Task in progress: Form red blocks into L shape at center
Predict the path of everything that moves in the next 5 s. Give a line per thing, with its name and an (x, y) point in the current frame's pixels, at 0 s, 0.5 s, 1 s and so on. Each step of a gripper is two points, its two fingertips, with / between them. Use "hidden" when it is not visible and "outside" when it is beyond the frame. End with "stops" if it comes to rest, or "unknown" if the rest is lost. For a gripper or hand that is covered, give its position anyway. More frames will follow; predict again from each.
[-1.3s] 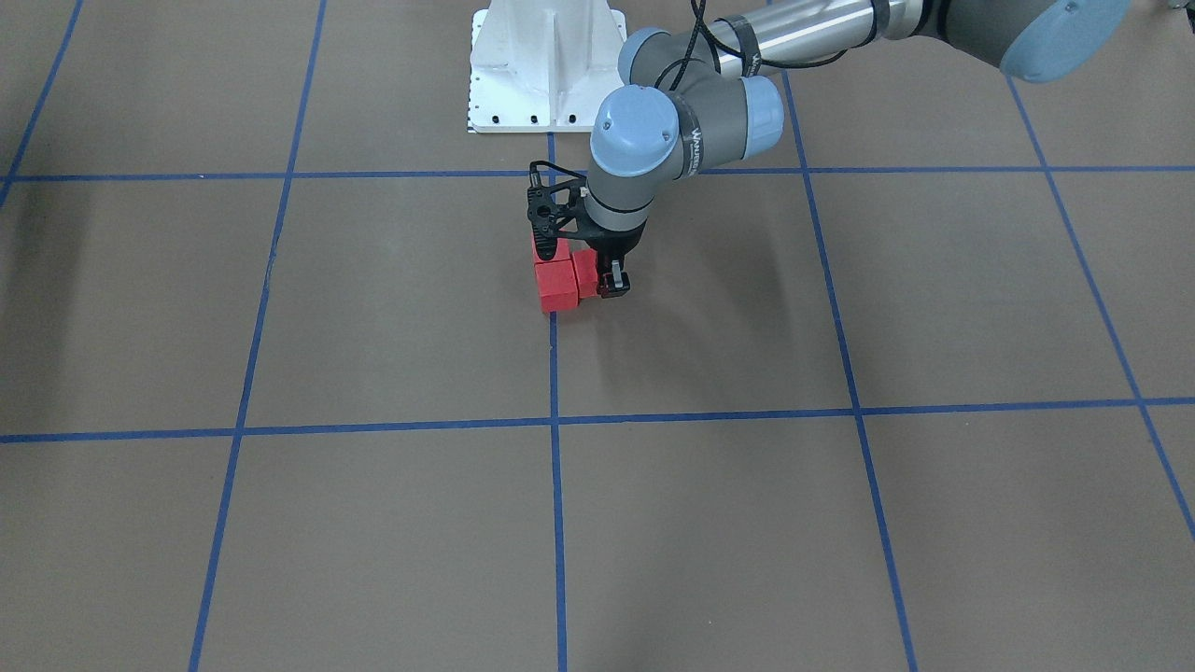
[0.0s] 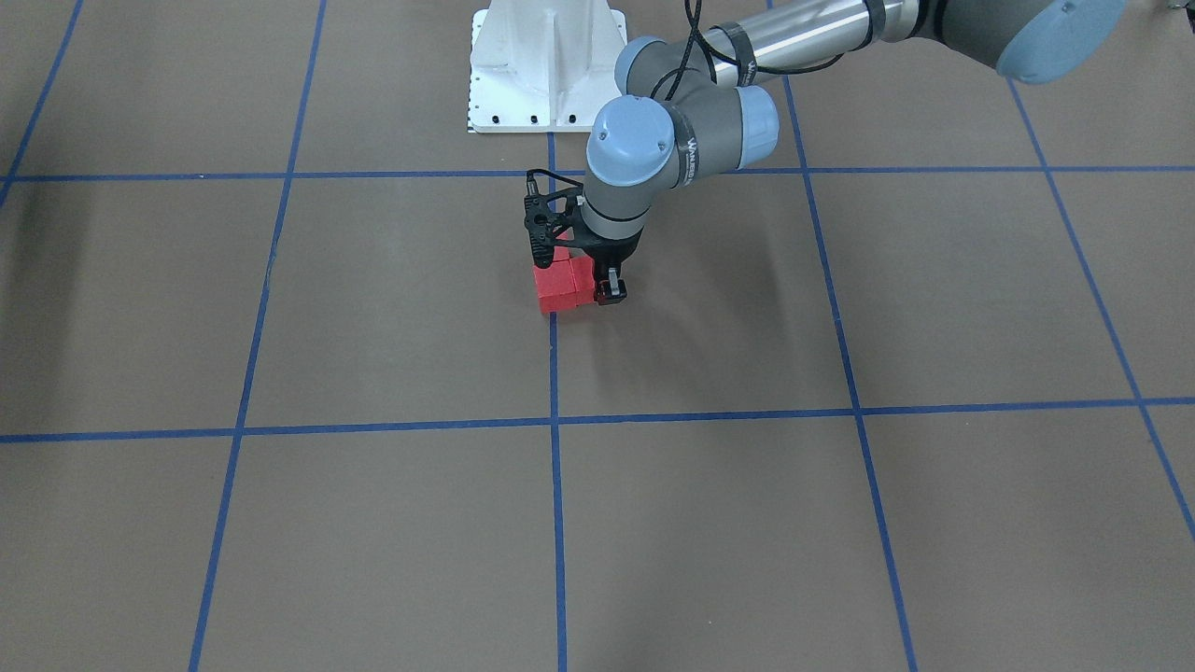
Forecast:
robot's left gripper: (599, 298)/(594, 266) (598, 303)/(592, 271) (600, 308)/(592, 266) (599, 309)/(589, 253) (606, 305)/(594, 247) (766, 381)/(728, 322) (1043, 390)/(968, 350) outside outside stops

